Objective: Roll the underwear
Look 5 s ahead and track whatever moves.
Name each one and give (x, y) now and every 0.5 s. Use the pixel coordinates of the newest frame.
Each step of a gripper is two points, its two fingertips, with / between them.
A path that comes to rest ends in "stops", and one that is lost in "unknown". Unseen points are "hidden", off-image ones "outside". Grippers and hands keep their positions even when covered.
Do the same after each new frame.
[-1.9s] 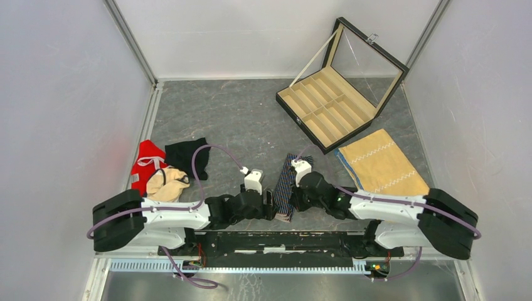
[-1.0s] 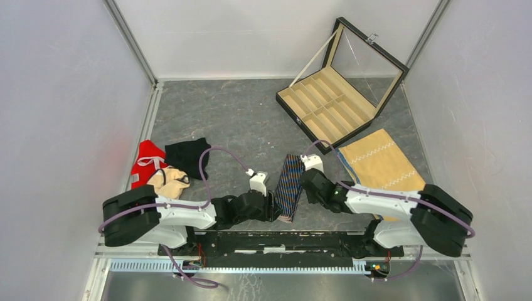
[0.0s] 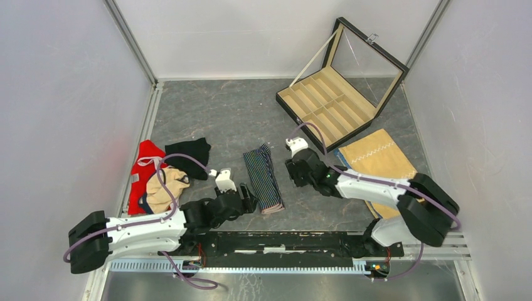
robot's left gripper: (241, 200)/(257, 198) (238, 185)/(246, 183) (250, 168)/(255, 167) (245, 163)/(255, 161) (235, 170)/(248, 168) (235, 175)/(249, 172) (236, 176)/(249, 173) stops
robot's right gripper: (290, 177)/(297, 173) (286, 197)/(297, 191) (292, 191)/(303, 183) (294, 183)/(309, 170) (282, 204)/(287, 180) (284, 221)/(276, 204) (278, 215)/(267, 202) (270, 212)/(261, 203) (269, 207)/(268, 207) (269, 211)/(266, 206) (280, 218)/(272, 201)

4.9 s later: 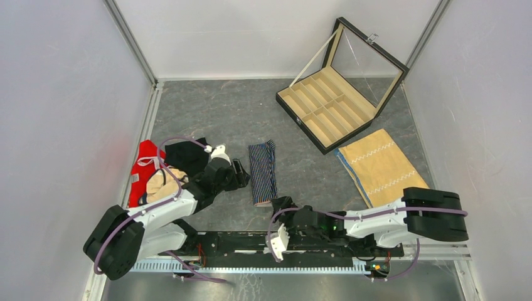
robot's left gripper: (236, 179)/(249, 176) (237, 179)/(249, 176) (237, 179)/(250, 176) (238, 178)/(251, 176) (238, 180)/(250, 177) (239, 181)/(251, 179) (242, 184)/(252, 183) (244, 186)/(253, 186) (245, 178)/(253, 178) stops
robot's right gripper: (277, 217)/(270, 202) (280, 212)/(272, 197) (272, 207)/(263, 194) (269, 203)/(264, 196) (268, 201)/(268, 201) (267, 209)/(267, 209) (265, 215)/(265, 215) (262, 202)/(262, 202) (262, 193)/(262, 193) (263, 187)/(263, 187) (263, 184)/(263, 184)

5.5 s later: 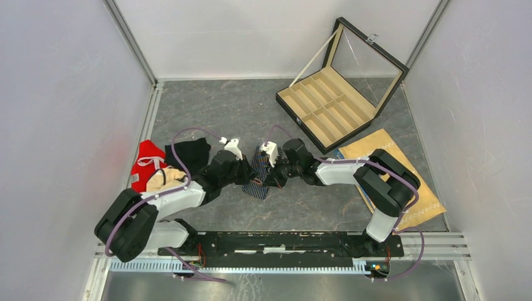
navy striped underwear: (262, 172) (258, 172) (255, 172) (254, 172) (254, 172) (255, 173) (263, 179) (271, 184) (267, 188) stops
robot's left gripper: (256, 173)/(257, 173) (256, 176)/(256, 176) (255, 176)/(255, 176) (245, 169)/(251, 168) (253, 182)/(253, 182) (253, 182)/(253, 182) (261, 181)/(261, 181) (272, 198)/(272, 198) (263, 204)/(263, 204) (261, 202)/(262, 203) (259, 200)/(261, 200)
robot's right gripper: (263, 183)/(263, 183) (263, 180)/(263, 180) (259, 181)/(259, 181) (258, 182)/(258, 182) (258, 182)/(258, 182) (259, 185)/(262, 179) (277, 165)/(285, 154) (290, 171)/(303, 154) (298, 170)/(314, 150) (296, 173)/(310, 153) (278, 214)/(276, 193)

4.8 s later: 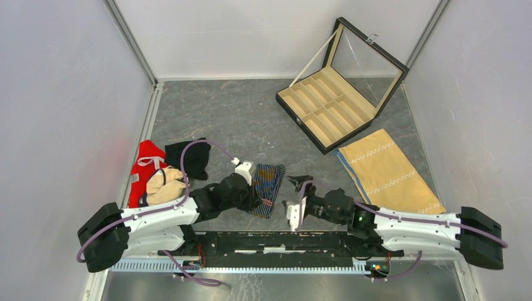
navy striped underwear: (265, 190) (265, 190) (265, 189) (265, 189) (265, 189) (268, 188) (270, 191) (270, 192) (271, 190) (273, 186) (277, 182)
robot's left gripper: (260, 201)/(261, 201) (257, 200)/(258, 201) (259, 199)/(259, 199) (259, 199)/(259, 199) (260, 200)/(260, 200) (256, 193)/(259, 193) (247, 187)/(250, 187) (251, 188)/(251, 188) (256, 190)/(256, 190) (260, 192)/(260, 192) (267, 188)/(267, 188)
robot's right gripper: (281, 201)/(284, 179) (276, 225)/(270, 207) (263, 223)/(257, 207) (262, 221)/(258, 211) (264, 213)/(262, 209) (265, 210)/(265, 210) (267, 212)/(267, 212) (267, 209)/(267, 209) (267, 205)/(267, 205) (271, 199)/(271, 199) (275, 195)/(275, 195)

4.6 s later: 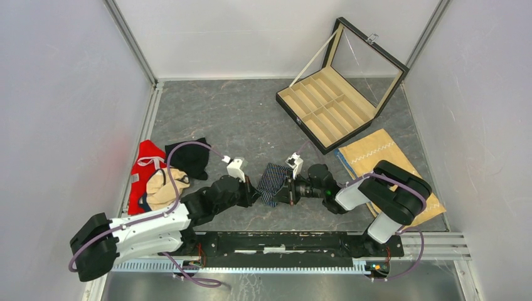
navy striped underwear: (274, 185) (279, 181) (284, 178) (288, 176) (289, 174) (288, 174) (287, 174) (285, 175) (275, 184) stops
robot's left gripper: (261, 193)/(261, 193) (269, 187)/(269, 187) (273, 185)/(273, 185) (281, 181)/(281, 181) (285, 179)/(285, 179) (285, 178)/(285, 178) (284, 176)/(284, 176) (283, 177)/(283, 177) (273, 190)/(273, 190) stops
robot's right gripper: (272, 198)/(272, 198) (277, 195)/(277, 195) (281, 191)/(281, 191) (286, 188)/(286, 188) (290, 185)/(293, 184) (295, 174)/(308, 165) (286, 180)/(296, 162) (288, 184)/(297, 171) (281, 193)/(285, 176) (272, 213)/(271, 196) (274, 210)/(273, 194)

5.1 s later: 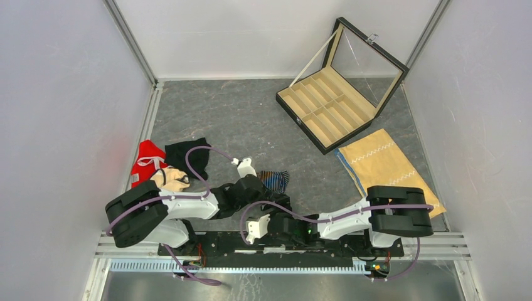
navy striped underwear: (272, 186) (271, 188) (268, 190) (263, 192) (256, 202) (257, 206) (259, 208) (262, 202) (264, 194) stops
robot's left gripper: (270, 192)/(270, 192) (268, 193)/(268, 193) (244, 185)/(250, 183) (240, 190)/(245, 190) (244, 192)/(247, 192) (244, 202)/(244, 202) (252, 198)/(252, 198) (255, 190)/(255, 190) (261, 198)/(261, 198) stops
robot's right gripper: (273, 210)/(272, 194) (273, 203)/(273, 201) (275, 204)/(275, 204) (266, 205)/(266, 205) (263, 212)/(263, 212) (262, 215)/(262, 215) (264, 216)/(264, 216) (268, 208)/(268, 208) (268, 201)/(268, 201) (271, 199)/(271, 199) (271, 198)/(271, 198)

